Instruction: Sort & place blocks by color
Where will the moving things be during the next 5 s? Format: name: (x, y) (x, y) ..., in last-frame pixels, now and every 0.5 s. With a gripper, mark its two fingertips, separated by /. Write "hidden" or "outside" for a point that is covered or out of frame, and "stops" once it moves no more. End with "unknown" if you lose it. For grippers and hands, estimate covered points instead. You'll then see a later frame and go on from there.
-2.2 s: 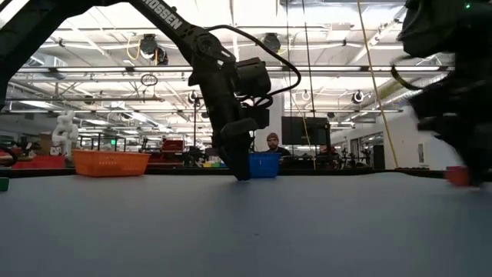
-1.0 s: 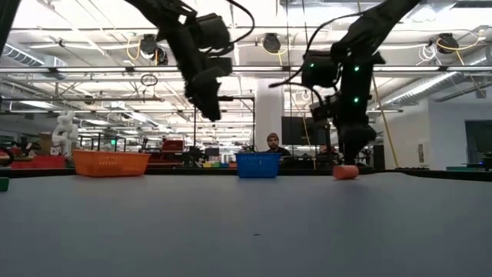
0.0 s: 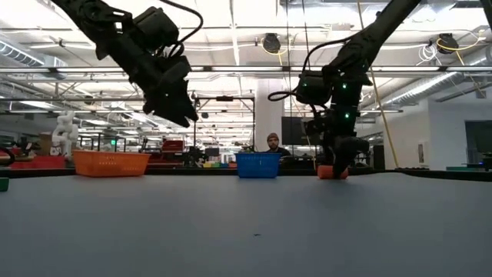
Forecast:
orange cylinder block: (333, 172) (313, 150) (293, 127) (250, 64) (245, 58) (244, 56) (243, 55) (242, 53) (191, 79) (144, 106) (119, 147)
robot's left gripper: (189, 126)/(197, 120) (196, 120)/(203, 114) (204, 110)/(209, 106) (230, 63)/(233, 54) (234, 46)/(239, 36) (233, 44)/(239, 34) (243, 50)/(251, 41) (244, 48)/(248, 43) (212, 73)/(217, 73) (146, 104)/(153, 106) (120, 131)/(131, 134)
robot's right gripper: (335, 173)/(329, 167) (345, 176)/(341, 174) (289, 128)/(288, 128) (247, 65)/(247, 67) (241, 54)/(242, 57) (237, 48)/(237, 51) (237, 49)/(238, 52) (235, 44)/(236, 50) (249, 79)/(257, 81) (251, 81)/(258, 84) (250, 61)/(257, 66)

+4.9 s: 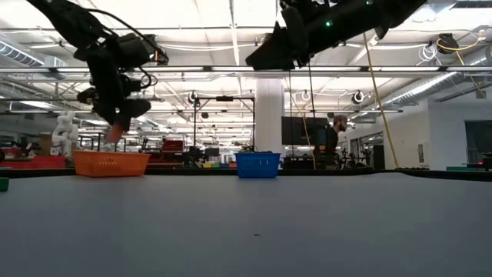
long green block: (2, 185) (2, 185) (2, 185) (2, 185) (2, 185) (2, 185) (2, 185) (40, 163) (158, 100) (234, 47) (254, 39)
robot's left gripper: (119, 128)/(128, 131) (117, 135)/(132, 139) (117, 118)/(131, 107) (61, 121)/(75, 111) outside outside outside (14, 177)/(14, 176) (181, 106)/(184, 102) (238, 42)/(242, 36) (253, 28)/(258, 21)
robot's right gripper: (249, 62)/(256, 67) (255, 54)/(260, 60) (257, 56)/(262, 62) (259, 59)/(264, 64) (263, 55)/(268, 62) (264, 56)/(269, 63) (266, 59)/(270, 65) (266, 60)/(271, 66) (268, 65)/(277, 69) (282, 35)/(293, 42) (284, 21)/(294, 29)

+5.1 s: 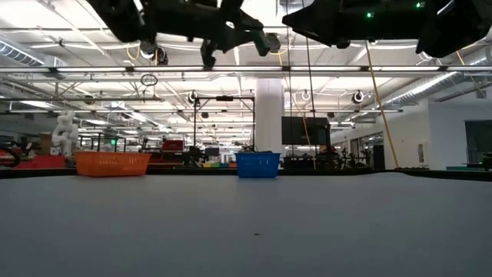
long green block: (258, 38) (276, 31) (286, 27) (286, 30) (288, 33) (287, 52) (285, 75) (272, 85) (258, 94) (253, 113) (258, 131)
robot's left gripper: (258, 32)/(262, 25) (272, 29)/(277, 19) (284, 23)/(289, 12) (286, 34)/(292, 22) (282, 22)/(289, 11) (238, 39)/(243, 30) (213, 79)/(218, 76) (219, 91)/(224, 88) (219, 90)/(224, 87) (221, 89)/(225, 86) (216, 97)/(220, 95)
robot's right gripper: (283, 19)/(293, 27) (280, 27)/(290, 36) (279, 35)/(289, 41) (282, 38)/(286, 40) (284, 50)/(286, 50) (284, 59)/(286, 59) (284, 83)/(285, 83) (264, 75)/(266, 76) (265, 88)/(267, 89) (252, 121)/(254, 122) (254, 130)/(259, 130)

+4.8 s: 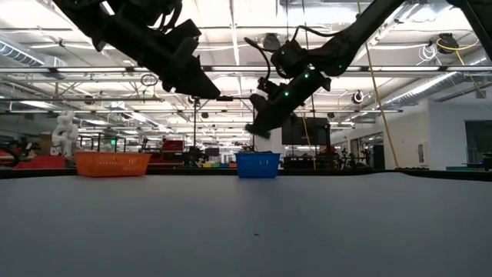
robot's left gripper: (216, 97)/(220, 95) (215, 100)/(218, 97) (220, 92)/(224, 88) (221, 79)/(219, 73) (218, 83)/(216, 77) (221, 62)/(220, 50) (218, 48)/(217, 31) (209, 28)/(211, 5) (198, 12)/outside stops
robot's right gripper: (254, 130)/(258, 131) (252, 112)/(259, 114) (255, 82)/(257, 92) (280, 107)/(279, 117) (388, 75)/(356, 92) outside/(481, 81) outside outside outside outside outside

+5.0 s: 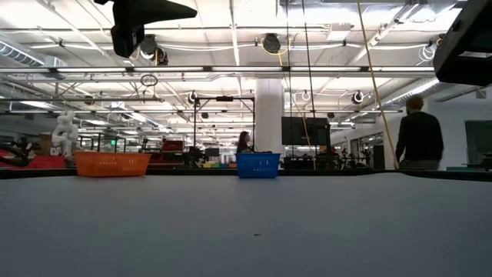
green cube block: hidden hidden hidden (384, 32) (315, 61) (247, 89) hidden hidden hidden hidden hidden
robot's left gripper: (197, 12)/outside (196, 17)/outside (196, 18)/outside (196, 18)/outside (208, 45)/(212, 26) (218, 76)/(224, 64) (227, 87)/(236, 78) (225, 100)/(232, 91) (83, 124)/(83, 113) outside outside
robot's right gripper: outside outside outside (453, 12)/(398, 12) (281, 85)/(268, 80) (248, 85)/(247, 82) (254, 93)/(256, 94) (252, 101)/(258, 101) (239, 74)/(243, 84) (243, 38)/(239, 54) (290, 10)/(283, 31)

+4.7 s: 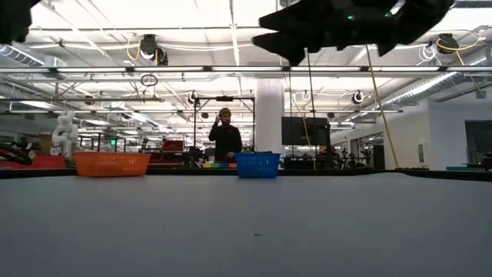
red block: hidden hidden hidden (151, 16) (220, 13) (270, 8) (275, 9) (278, 13) (285, 22) (344, 30) hidden
robot's left gripper: outside outside outside (73, 44)/(66, 18) (250, 19)/outside (279, 13)/outside (284, 20)/outside (286, 18)/outside (278, 32)/outside (232, 80)/(244, 67) (243, 46)/(250, 32)
robot's right gripper: (260, 22)/(255, 40) (302, 9)/(294, 29) (302, 8)/(296, 28) (304, 2)/(296, 21) outside outside (269, 4)/outside (267, 12)/(268, 8) (270, 25)/(270, 21) (316, 26)/(309, 28) outside/(468, 15)

